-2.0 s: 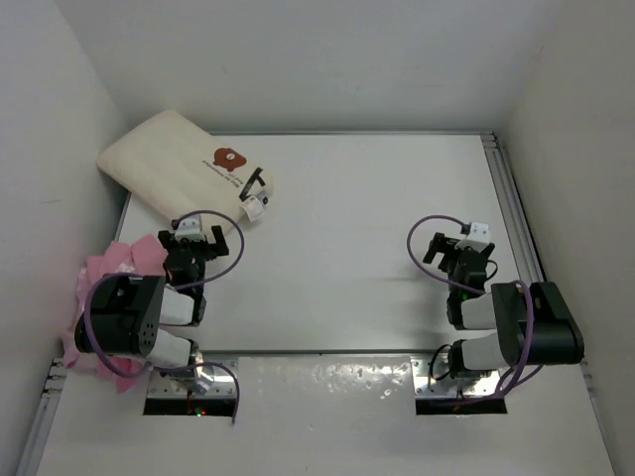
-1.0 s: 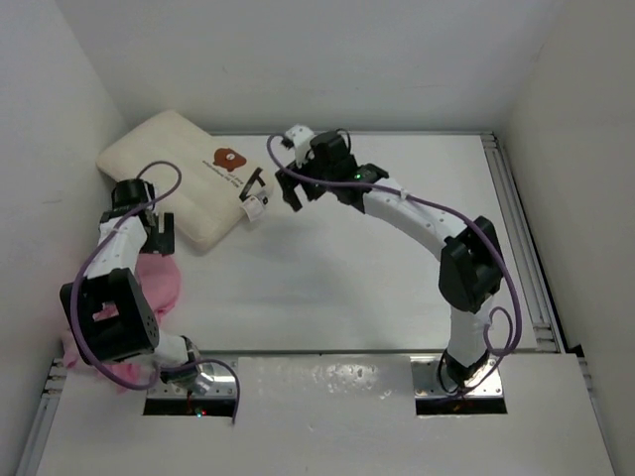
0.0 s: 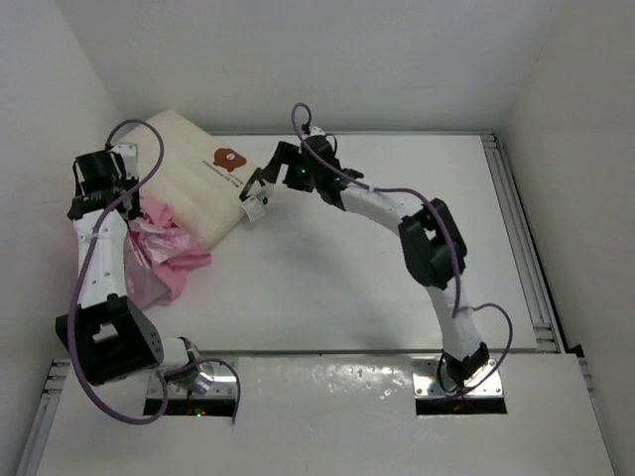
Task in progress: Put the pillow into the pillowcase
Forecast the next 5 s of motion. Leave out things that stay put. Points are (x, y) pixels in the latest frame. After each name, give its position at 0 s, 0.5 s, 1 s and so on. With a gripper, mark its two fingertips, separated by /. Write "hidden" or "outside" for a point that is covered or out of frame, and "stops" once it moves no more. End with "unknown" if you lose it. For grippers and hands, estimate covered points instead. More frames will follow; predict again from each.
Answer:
cream pillow with bear print: (186, 179) (196, 181) (281, 193) (344, 189) stops
pink pillowcase: (151, 250) (149, 261) (150, 262) (181, 249) (212, 226) (222, 216) (222, 216) (220, 214) (215, 212) (213, 212) (214, 195)
robot's left gripper: (128, 210)/(128, 210) (147, 235)/(147, 235) (149, 232)/(149, 232) (209, 181)/(209, 181) (249, 174)/(257, 181) (217, 235)/(237, 249) (236, 246)/(239, 248) (231, 203)/(231, 203) (224, 201)/(224, 201) (222, 196)/(222, 196) (191, 168)/(191, 168)
robot's right gripper: (263, 174)/(286, 180) (246, 181)/(261, 195) (311, 192)/(311, 192) (404, 202)/(429, 213) (426, 173)/(431, 174) (284, 234)/(307, 226) (295, 241)/(297, 241) (290, 234)/(316, 227) (281, 254)/(304, 245) (261, 248)/(284, 233) (272, 202)/(272, 202)

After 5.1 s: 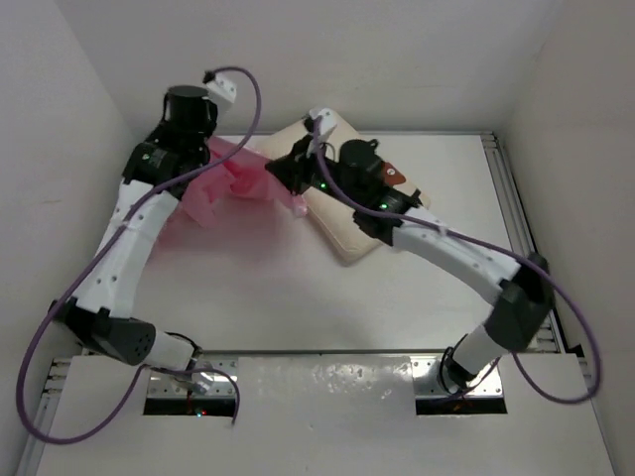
pink pillowcase: (214, 190) (220, 218) (227, 242) (215, 247) (212, 252) (210, 252) (250, 206) (272, 171) (265, 182) (268, 188) (262, 188)
robot's left gripper: (170, 128)/(170, 128) (118, 118)/(118, 118) (199, 157)/(199, 157) (135, 232)/(155, 233) (218, 175)/(240, 194) (267, 219)/(279, 241) (282, 149)/(282, 149) (201, 5)/(201, 5) (241, 34)/(241, 34) (209, 31)/(209, 31) (209, 38)/(209, 38)
robot's right gripper: (269, 163)/(269, 163) (280, 156)/(280, 156) (294, 120)/(298, 119) (305, 180)/(309, 179) (306, 216)/(328, 215) (337, 223)/(360, 226) (358, 210)/(384, 214) (322, 206)/(350, 200) (292, 195)/(317, 184) (304, 203)/(327, 199) (313, 238)/(333, 234)

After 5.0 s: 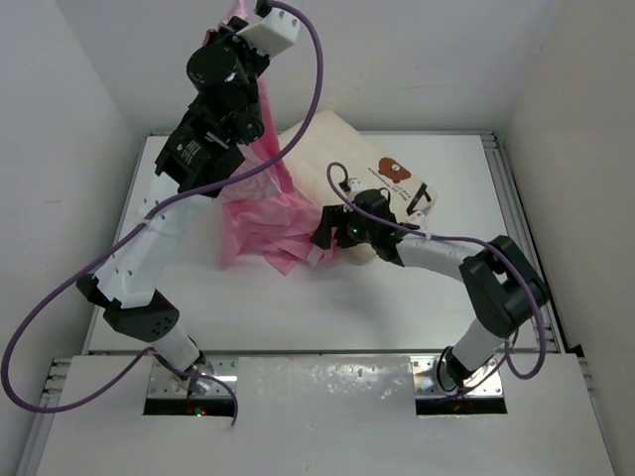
cream pillow with bear print: (347, 183) (347, 183) (347, 183) (347, 183) (347, 183) (347, 183) (347, 183) (346, 183) (346, 183) (379, 195) (407, 200)
pink pillowcase: (262, 188) (260, 193) (249, 213) (237, 233) (244, 235) stops
robot's left gripper: (209, 38)/(209, 38) (195, 45)/(195, 45) (88, 143)/(88, 143) (130, 138)/(164, 151) (273, 189)/(276, 194) (282, 230)/(292, 244) (268, 211)/(268, 211) (241, 199)/(241, 199) (238, 196)/(238, 196) (237, 193)/(237, 193) (237, 191)/(237, 191)
robot's right gripper: (313, 238)/(333, 235) (326, 244)/(326, 244) (322, 215)/(322, 215) (301, 200)/(301, 200) (314, 220)/(314, 220) (317, 225)/(317, 225) (334, 222)/(334, 222) (361, 197)/(390, 203) (382, 211)/(400, 232) (451, 223)/(466, 240) (378, 199)/(411, 189)

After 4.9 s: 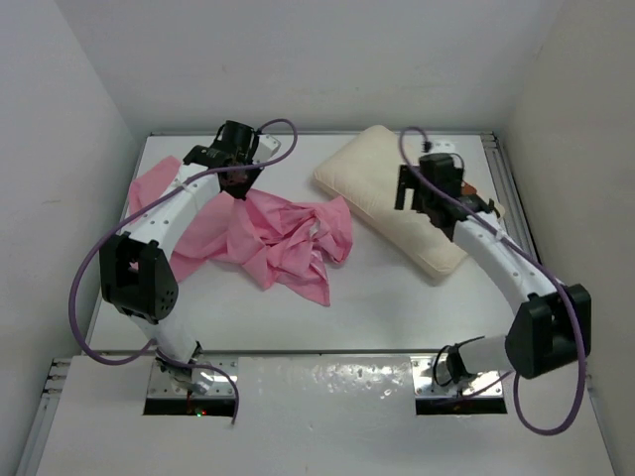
cream pillow with bear print: (407, 200) (409, 199) (416, 207) (367, 251) (359, 259) (359, 266) (357, 281) (354, 274) (356, 262) (361, 256) (369, 252)
pink pillowcase: (245, 232) (245, 232) (245, 230) (230, 235) (227, 237) (225, 240) (218, 233) (210, 220) (213, 211) (220, 205) (225, 205)
robot's left gripper: (238, 191)/(238, 191) (236, 192)/(236, 192) (243, 189)/(243, 189) (254, 184)/(254, 184) (255, 189)/(255, 189) (256, 191)/(256, 191) (258, 179)/(258, 179) (267, 201)/(267, 201) (251, 197)/(251, 197) (260, 190)/(260, 190) (246, 169)/(246, 169)
robot's right gripper: (405, 196)/(440, 199) (368, 215)/(390, 195) (405, 194)/(405, 194) (348, 276)/(364, 252) (322, 177)/(345, 159) (314, 213)/(328, 209) (307, 229)/(307, 229) (302, 223)/(302, 223) (312, 208)/(312, 208) (328, 191)/(328, 191) (345, 186)/(346, 186)

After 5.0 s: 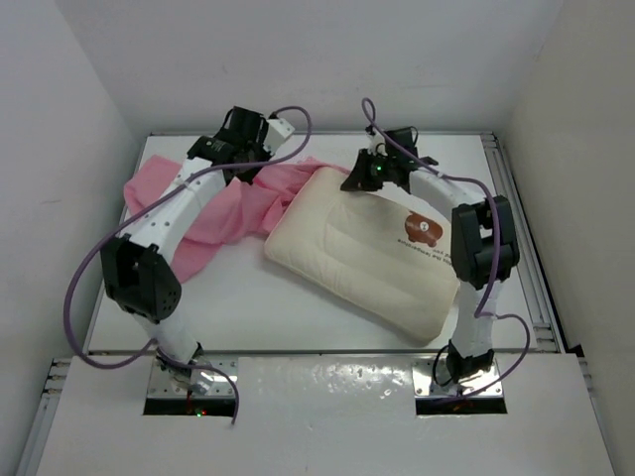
cream pillow with bear print: (369, 252) (401, 259) (403, 264) (404, 265) (406, 269) (407, 272) (406, 273) (404, 272) (397, 271) (394, 273) (394, 260)
pink pillowcase: (225, 205) (244, 206) (236, 210) (238, 210) (229, 221) (224, 233) (226, 237) (226, 237) (222, 237) (222, 236) (227, 229)
robot's left gripper: (246, 169)/(246, 169) (245, 169)/(245, 169) (243, 164)/(243, 164) (238, 188)/(238, 188) (248, 189)/(267, 201) (250, 201)/(266, 210) (240, 185)/(240, 185) (238, 201)/(260, 213) (241, 223)/(241, 223) (241, 192)/(241, 192) (284, 185)/(284, 185)
robot's right gripper: (346, 186)/(346, 186) (390, 177)/(409, 180) (290, 189)/(313, 178) (290, 217)/(294, 216) (287, 252)/(287, 252) (294, 270)/(294, 270) (300, 268)/(301, 267) (300, 264)/(308, 253) (349, 173)/(378, 168) (357, 208)/(358, 208) (365, 176)/(365, 176)

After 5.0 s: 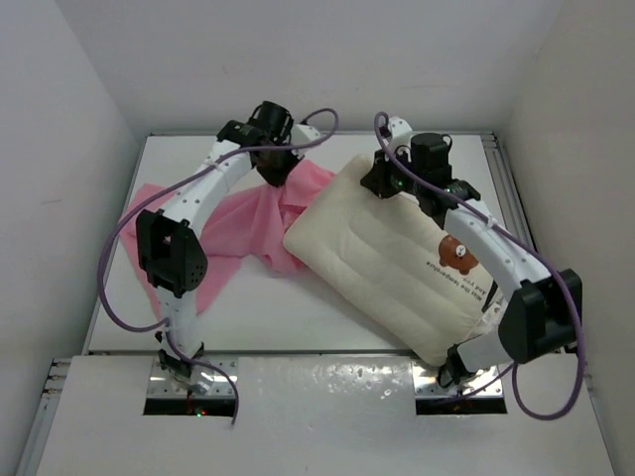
cream pillow with bear print: (394, 260) (388, 261) (364, 270) (362, 274) (365, 278) (367, 282) (365, 284) (352, 286) stops
pink pillowcase: (226, 229) (240, 228) (240, 234) (238, 244) (239, 248) (240, 251) (237, 253) (228, 253) (225, 261) (222, 265) (220, 256)
robot's left gripper: (281, 183)/(281, 183) (289, 185)/(289, 185) (297, 163)/(297, 163) (287, 162)/(305, 179) (278, 207)/(288, 216) (286, 227)/(286, 228) (297, 199)/(297, 199) (307, 189)/(307, 189) (301, 175)/(304, 178) (268, 221)/(283, 235) (279, 205)/(279, 205)
robot's right gripper: (366, 179)/(366, 179) (362, 176)/(362, 176) (312, 199)/(312, 199) (316, 208)/(318, 208) (326, 207)/(347, 207) (331, 223)/(352, 220) (338, 223)/(338, 223) (315, 224)/(315, 224) (311, 238)/(311, 238) (312, 237)/(312, 237) (316, 236)/(316, 236)

